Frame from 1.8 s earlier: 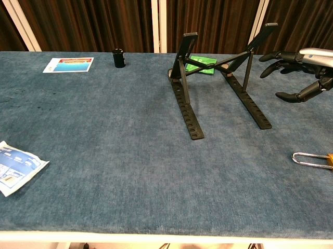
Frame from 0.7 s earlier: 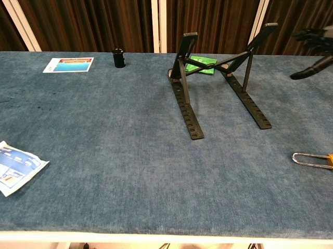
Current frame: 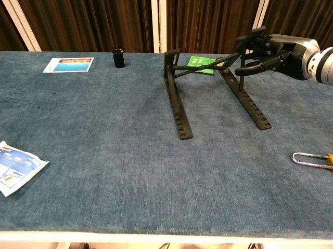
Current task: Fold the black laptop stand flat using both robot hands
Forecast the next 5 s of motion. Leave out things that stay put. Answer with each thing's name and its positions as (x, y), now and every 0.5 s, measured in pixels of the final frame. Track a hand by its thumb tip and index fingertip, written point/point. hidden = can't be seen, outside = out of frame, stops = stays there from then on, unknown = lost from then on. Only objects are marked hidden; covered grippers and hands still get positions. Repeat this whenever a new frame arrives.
black laptop stand: (208, 81) (187, 95) (178, 101) (178, 101) (182, 86) (185, 72) stops
right robot hand: (235, 72)/(235, 40) (241, 93)/(228, 55) (273, 123)/(248, 73) (245, 141)/(217, 87) (203, 90)/(191, 48) (198, 51)/(198, 17) (188, 54)/(185, 17) (136, 48)/(135, 9) (116, 58)/(120, 23) (131, 61)/(139, 33) (160, 66)/(160, 42)

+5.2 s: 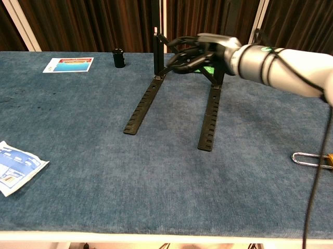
black laptop stand: (184, 72) (185, 71) (188, 70) (188, 70) (178, 79) (176, 98) (176, 103) (176, 103) (174, 110) (168, 139) (168, 142)
left robot hand: outside outside outside outside outside outside (0, 86)/(20, 25) outside (1, 112)/(16, 53) (13, 124)/(48, 63) (68, 134)/(104, 85)
right robot hand: (172, 69)/(168, 45) (210, 64)/(208, 45) (225, 77)/(217, 56) (230, 43)/(240, 11) (208, 42)/(209, 18) (231, 88)/(209, 57) (240, 99)/(218, 65) (205, 98)/(190, 73) (179, 109)/(164, 86) (181, 140)/(157, 113) (220, 149)/(196, 120)

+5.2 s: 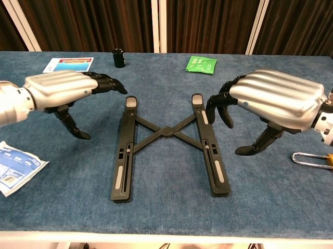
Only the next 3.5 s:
black laptop stand: (168, 144) (168, 144) (168, 144) (168, 144) (167, 145) (167, 145) (165, 140) (167, 129)
left robot hand: (89, 138)/(126, 93) (109, 139)/(142, 97) (117, 139)/(150, 100) (134, 138)/(163, 104) (126, 132)/(155, 87) (79, 112)/(102, 53) (48, 102)/(68, 37) outside
right robot hand: (236, 152)/(211, 122) (239, 160)/(217, 136) (226, 160)/(204, 129) (203, 158)/(181, 131) (192, 162)/(159, 126) (197, 164)/(143, 132) (187, 156)/(141, 137) (189, 139)/(150, 113)

